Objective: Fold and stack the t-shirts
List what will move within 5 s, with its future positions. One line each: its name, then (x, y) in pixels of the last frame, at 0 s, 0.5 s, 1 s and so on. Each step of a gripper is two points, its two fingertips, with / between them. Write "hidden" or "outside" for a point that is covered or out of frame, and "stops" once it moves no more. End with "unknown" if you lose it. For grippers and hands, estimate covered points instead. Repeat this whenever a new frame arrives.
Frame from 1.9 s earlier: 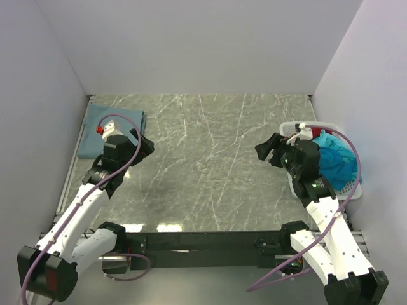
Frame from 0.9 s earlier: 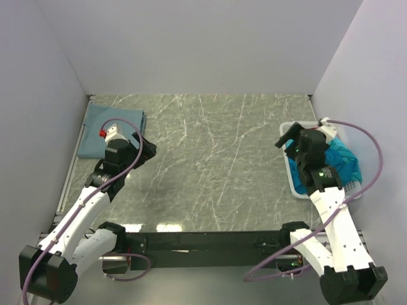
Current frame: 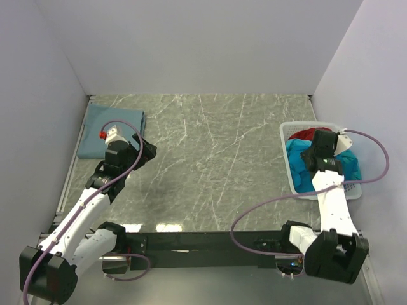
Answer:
blue t-shirt: (316, 165) (316, 165) (316, 165) (317, 135) (260, 120) (207, 175) stops
robot's left gripper: (139, 158)/(155, 147) (139, 158)/(155, 147) (137, 159)/(153, 147) (136, 158)/(152, 147) (136, 158)/(152, 147) (130, 159)/(145, 146) (119, 143)/(133, 126) (140, 165)/(156, 152) (159, 175)/(175, 164) (165, 188)/(182, 178) (168, 185)/(180, 176)
robot's right gripper: (309, 157)/(309, 157) (305, 144)/(316, 157) (305, 155)/(305, 155) (325, 116)/(325, 116) (268, 86)/(268, 86) (219, 144)/(226, 144) (232, 151)/(240, 151) (236, 158)/(244, 158) (236, 162)/(245, 162) (234, 170)/(243, 169) (230, 180)/(239, 180)

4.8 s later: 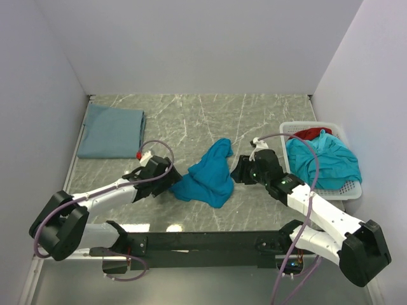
blue t-shirt: (205, 178) (206, 178) (205, 176) (208, 150) (208, 138) (206, 113) (202, 95) (202, 112) (206, 143) (209, 168) (209, 168)
robot's left gripper: (165, 188)/(181, 177) (176, 182)/(176, 182) (170, 178)/(170, 178) (158, 130)/(158, 130) (129, 88)/(129, 88) (146, 66)/(146, 66) (129, 41)/(130, 40) (148, 165)/(150, 163) (139, 178)/(152, 164) (156, 140)/(171, 128) (165, 135)/(181, 126)
robot's right gripper: (231, 174)/(240, 174) (229, 184)/(238, 184) (229, 182)/(229, 182) (246, 128)/(246, 128) (275, 101)/(275, 101) (256, 71)/(256, 71) (268, 50)/(268, 50) (244, 172)/(245, 172) (245, 174)/(259, 176) (245, 167)/(260, 171) (244, 181)/(259, 185)

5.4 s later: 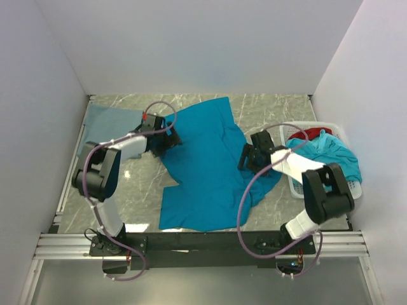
blue t-shirt: (211, 168) (209, 172) (202, 173) (201, 173) (202, 171) (205, 162) (208, 147) stops
robot's left gripper: (167, 153)/(183, 144) (182, 193)/(198, 185) (167, 167)/(185, 159) (157, 170)/(174, 160) (153, 187)/(169, 176) (162, 173)/(177, 162) (155, 155)/(171, 143) (138, 183)/(153, 169) (145, 178)/(150, 173) (148, 173)/(151, 170) (148, 171)/(148, 171)
robot's right gripper: (240, 168)/(256, 173) (222, 142)/(238, 146) (220, 144)/(238, 146) (223, 187)/(242, 189) (227, 175)/(245, 179) (234, 149)/(251, 156) (242, 130)/(259, 136) (251, 157)/(269, 165) (251, 159)/(268, 166) (251, 161)/(268, 168) (241, 174)/(259, 176)

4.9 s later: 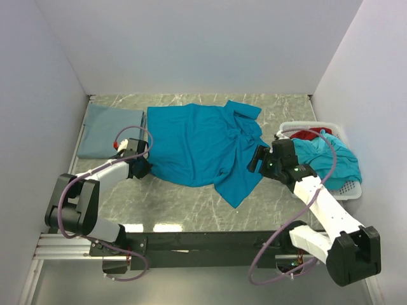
blue t-shirt: (207, 147) (207, 147) (207, 147) (208, 141) (209, 130) (227, 118) (223, 150) (210, 176) (204, 186) stops
robot's left gripper: (149, 171)/(149, 171) (145, 172)/(145, 172) (143, 172)/(143, 172) (145, 165)/(145, 165) (139, 125)/(139, 125) (102, 79)/(102, 79) (60, 67)/(60, 67) (135, 90)/(135, 90) (148, 117)/(164, 107) (150, 131)/(166, 120) (157, 155)/(172, 144)
robot's right gripper: (247, 167)/(265, 172) (227, 199)/(244, 196) (231, 206)/(241, 204) (239, 186)/(239, 186) (267, 127)/(267, 127) (325, 85)/(325, 85) (399, 87)/(399, 87) (284, 87)/(284, 87) (239, 111)/(253, 109) (240, 144)/(256, 146) (237, 160)/(255, 163)

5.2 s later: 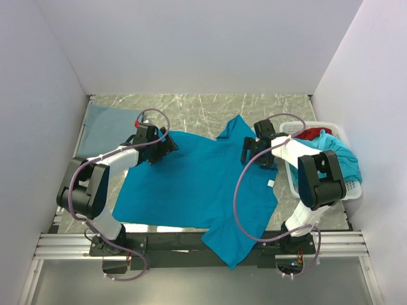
robot's left gripper: (163, 158)/(178, 147) (171, 165)/(186, 155) (178, 174)/(193, 164) (162, 147)/(177, 135) (161, 146)/(175, 134) (158, 145)/(172, 133) (161, 139)/(174, 127) (161, 135)/(175, 124) (158, 132)/(172, 120) (157, 129)/(170, 117) (156, 125)/(168, 112)
robot's right gripper: (243, 163)/(261, 167) (253, 165)/(272, 170) (254, 165)/(272, 170) (228, 129)/(246, 132) (210, 131)/(226, 135) (207, 114)/(223, 119) (231, 128)/(247, 133) (236, 126)/(252, 132) (240, 122)/(253, 129) (246, 116)/(259, 124) (248, 109)/(261, 117)

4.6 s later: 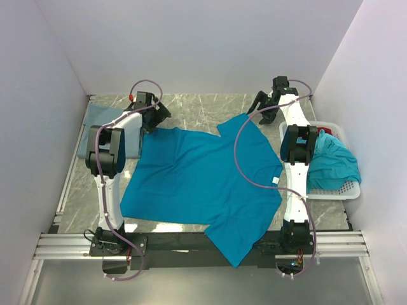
robot's left gripper: (157, 128)/(170, 116) (156, 125)/(168, 112) (158, 110)/(173, 97) (149, 136)/(164, 123) (136, 136)/(151, 122) (132, 138)/(146, 123) (128, 158)/(142, 141) (138, 206)/(149, 186) (139, 220)/(150, 200) (134, 212)/(139, 202) (137, 206)/(137, 206)
robot's right gripper: (247, 114)/(259, 122) (248, 109)/(261, 116) (228, 126)/(246, 128) (235, 138)/(253, 142) (237, 129)/(254, 134) (239, 121)/(255, 128) (236, 111)/(252, 116) (224, 127)/(243, 129) (227, 140)/(244, 142) (226, 141)/(244, 143) (227, 145)/(245, 147)

